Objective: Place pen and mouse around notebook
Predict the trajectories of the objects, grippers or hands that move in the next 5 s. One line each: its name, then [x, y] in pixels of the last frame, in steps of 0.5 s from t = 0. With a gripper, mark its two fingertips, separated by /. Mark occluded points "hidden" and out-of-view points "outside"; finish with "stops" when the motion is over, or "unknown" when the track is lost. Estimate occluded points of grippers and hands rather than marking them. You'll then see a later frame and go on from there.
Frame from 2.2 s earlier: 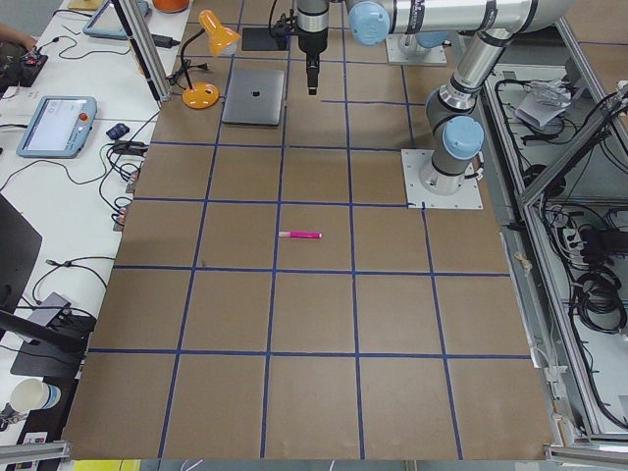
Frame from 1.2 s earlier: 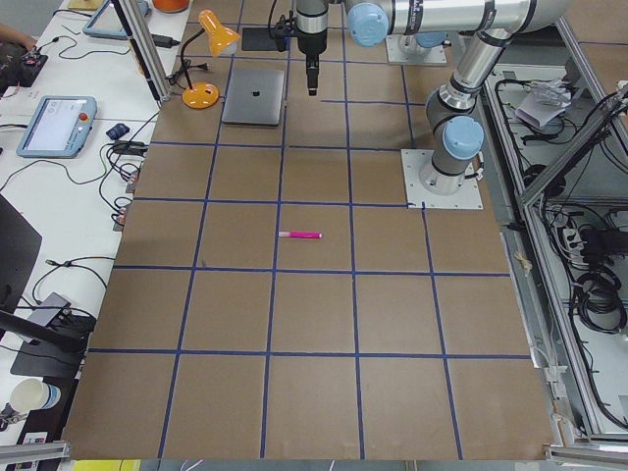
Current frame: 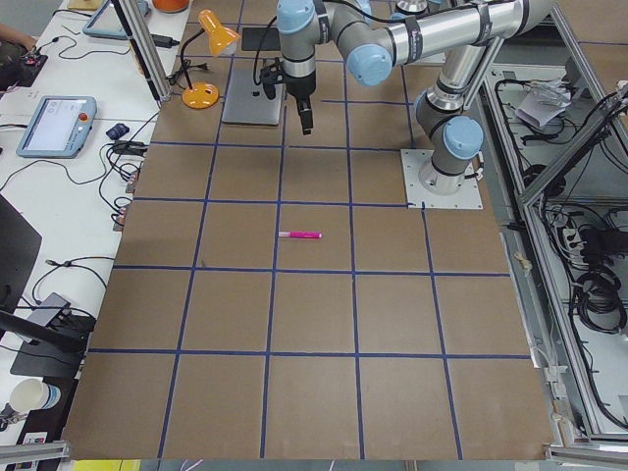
pink pen: [300, 235] [300, 235] [300, 235] [300, 235] [300, 235] [300, 234] [300, 234] [298, 233] [293, 205] [288, 174] [283, 143]
white computer mouse: hidden hidden hidden [313, 11] [308, 7] [294, 10] [267, 28] [263, 36] stops
robot's left gripper: [307, 136]/[301, 114] [302, 191]/[298, 166] [302, 228]/[300, 203] [300, 241]/[298, 216] [302, 243]/[300, 218] [301, 242]/[300, 225] [301, 239]/[300, 231] [299, 236]/[298, 231] [283, 210]/[282, 205] [282, 179]/[280, 176] [285, 145]/[282, 142]
robot's right gripper: outside [314, 6]/outside [315, 17]/[315, 8] [316, 19]/[316, 11] [314, 17]/[314, 10] [296, 15]/[297, 8] [269, 35]/[270, 28] [264, 43]/[264, 36] [264, 44]/[264, 37] [264, 41]/[265, 30] [267, 9]/outside

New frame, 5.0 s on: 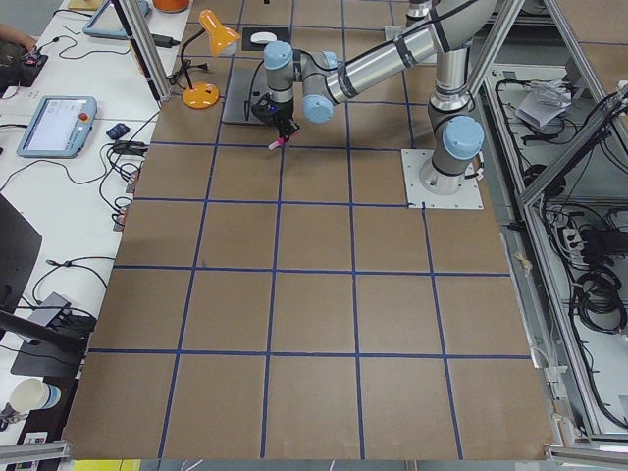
pink pen: [283, 140] [290, 115] [296, 101] [300, 97] stops
robot's left gripper: [286, 141]/[283, 139] [293, 116]/[289, 114] [300, 103]/[296, 102] [302, 101]/[299, 100] [306, 100]/[296, 96] [302, 102]/[283, 91] [289, 111]/[273, 96] [281, 108]/[270, 90] [290, 96]/[285, 76] [308, 94]/[307, 74] [316, 96]/[315, 75]
robot's right gripper: [267, 6]/outside outside outside outside outside stops

